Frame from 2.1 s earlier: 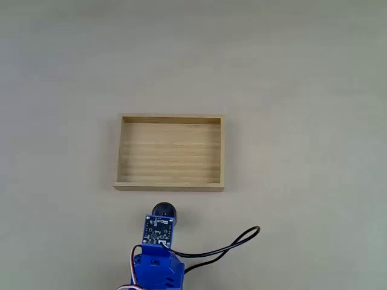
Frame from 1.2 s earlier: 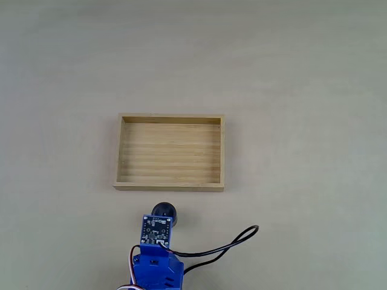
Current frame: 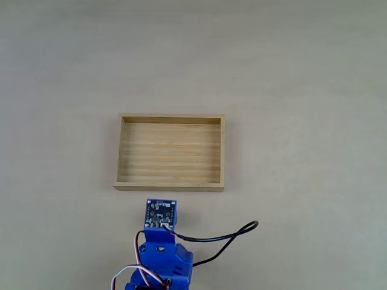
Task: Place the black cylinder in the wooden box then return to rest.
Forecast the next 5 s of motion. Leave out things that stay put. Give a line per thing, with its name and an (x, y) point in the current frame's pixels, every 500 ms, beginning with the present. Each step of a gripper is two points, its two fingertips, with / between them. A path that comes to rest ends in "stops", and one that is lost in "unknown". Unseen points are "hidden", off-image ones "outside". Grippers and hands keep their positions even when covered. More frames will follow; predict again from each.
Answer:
blue robot gripper: (159, 228)/(174, 228) (157, 222)/(174, 222) (156, 218)/(180, 219) (157, 217)/(182, 217) (154, 216)/(181, 215) (154, 216)/(181, 215) (154, 216)/(179, 215) (154, 216)/(177, 215) (149, 208)/(172, 207) (143, 189)/(166, 189) (146, 155)/(170, 155)

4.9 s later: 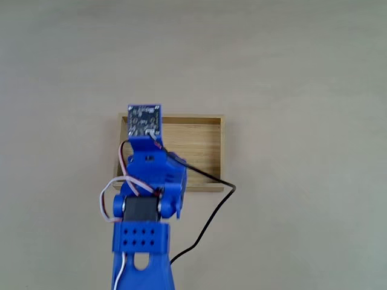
blue robot gripper: (145, 158)/(168, 158) (153, 145)/(177, 146) (156, 148)/(178, 150) (157, 150)/(179, 151) (158, 150)/(182, 152) (158, 150)/(184, 153) (157, 151)/(184, 152) (156, 168)/(183, 167) (157, 203)/(181, 203) (159, 228)/(177, 230) (160, 232)/(174, 233)

